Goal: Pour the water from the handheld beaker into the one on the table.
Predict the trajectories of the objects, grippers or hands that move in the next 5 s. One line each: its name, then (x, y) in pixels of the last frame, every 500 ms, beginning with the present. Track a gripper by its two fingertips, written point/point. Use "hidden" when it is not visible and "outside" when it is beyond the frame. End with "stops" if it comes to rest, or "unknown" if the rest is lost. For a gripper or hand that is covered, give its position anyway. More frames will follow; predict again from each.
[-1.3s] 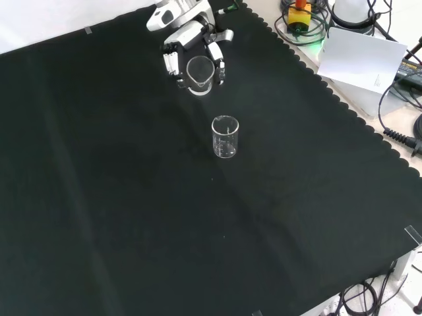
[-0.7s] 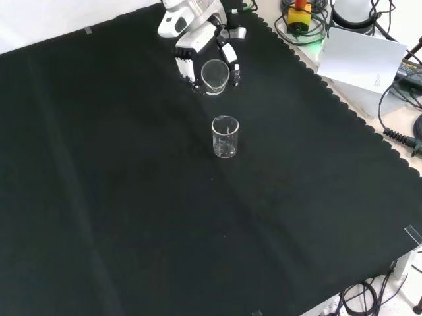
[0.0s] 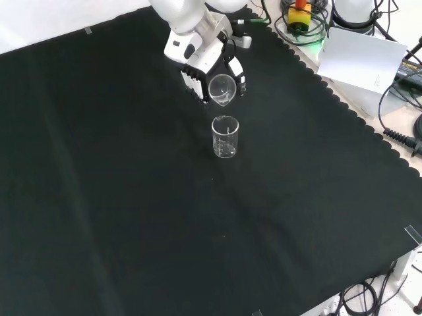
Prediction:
clear glass beaker: (222, 90) (223, 93) (223, 96) (223, 96) (222, 97) (221, 95) (223, 97) (224, 98) (225, 100) stops
black and white gripper: (206, 102)/(241, 93) (207, 106)/(242, 95) (208, 110)/(242, 96) (208, 112)/(243, 96) (206, 113)/(242, 97) (206, 113)/(241, 96) (207, 114)/(243, 97) (208, 116)/(245, 98) (210, 118)/(246, 100) stops

